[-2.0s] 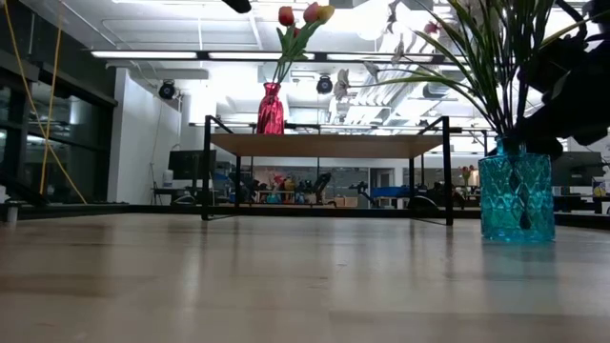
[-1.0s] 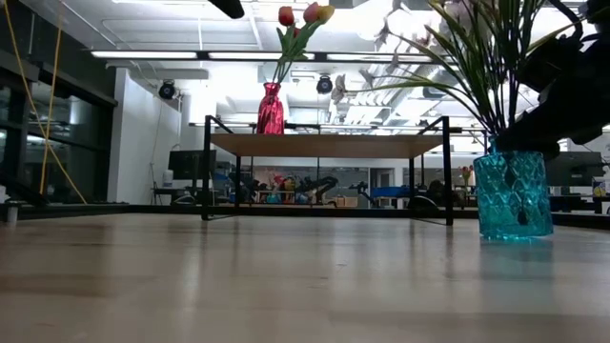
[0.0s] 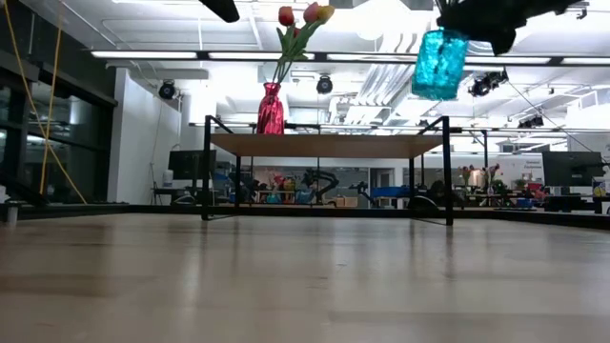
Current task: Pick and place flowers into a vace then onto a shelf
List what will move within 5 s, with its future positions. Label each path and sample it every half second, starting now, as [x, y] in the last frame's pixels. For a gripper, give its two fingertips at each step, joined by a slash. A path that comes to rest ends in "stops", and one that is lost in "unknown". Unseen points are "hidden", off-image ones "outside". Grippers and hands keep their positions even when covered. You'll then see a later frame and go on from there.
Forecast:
blue glass vase with flowers: [440, 59] [411, 85] [392, 106] [386, 112] stops
left gripper: [230, 22]/[238, 18] [230, 21]/[239, 18] [231, 21]/[240, 18] [232, 21]/[240, 17] [232, 21]/[240, 17] [232, 21]/[240, 17] [228, 24]/[237, 20] [216, 25]/[226, 21] [202, 26]/[213, 22] [189, 27]/[200, 22] outside
right gripper: [437, 22]/[447, 28] [405, 55]/[416, 60] [385, 79]/[396, 84] [378, 84]/[390, 89] [377, 83]/[389, 89] [377, 81]/[391, 91] [392, 66]/[405, 77] outside outside outside outside

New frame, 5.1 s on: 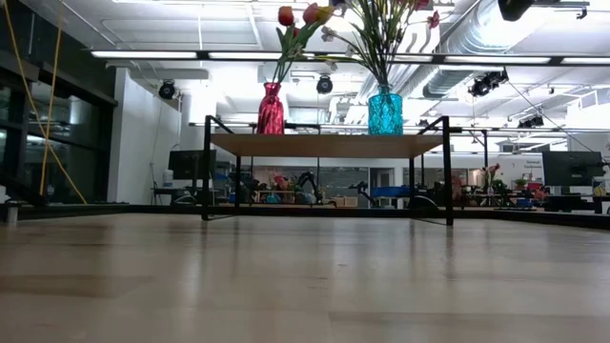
left gripper: outside [128, 40]/[135, 33] [107, 63]/[113, 56] [106, 65]/[112, 56] [119, 63]/[122, 50] [135, 74]/[134, 60] [146, 95]/[146, 83] [161, 98]/[162, 88] [160, 81]/[160, 70] [158, 90]/[158, 78] [157, 98]/[156, 86]
right gripper: outside outside outside outside outside [512, 1]/[518, 5] [509, 2]/[515, 6] [507, 2]/[514, 5] [505, 0]/[511, 3] [489, 17]/[492, 25] [483, 37]/[486, 44]

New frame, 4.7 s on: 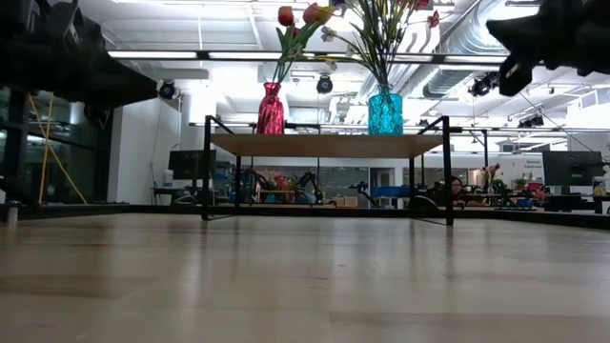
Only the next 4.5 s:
right gripper: [486, 24]/[490, 31] [481, 43]/[484, 50] [466, 71]/[469, 76] [465, 80]/[467, 85] [463, 87]/[466, 91] stops

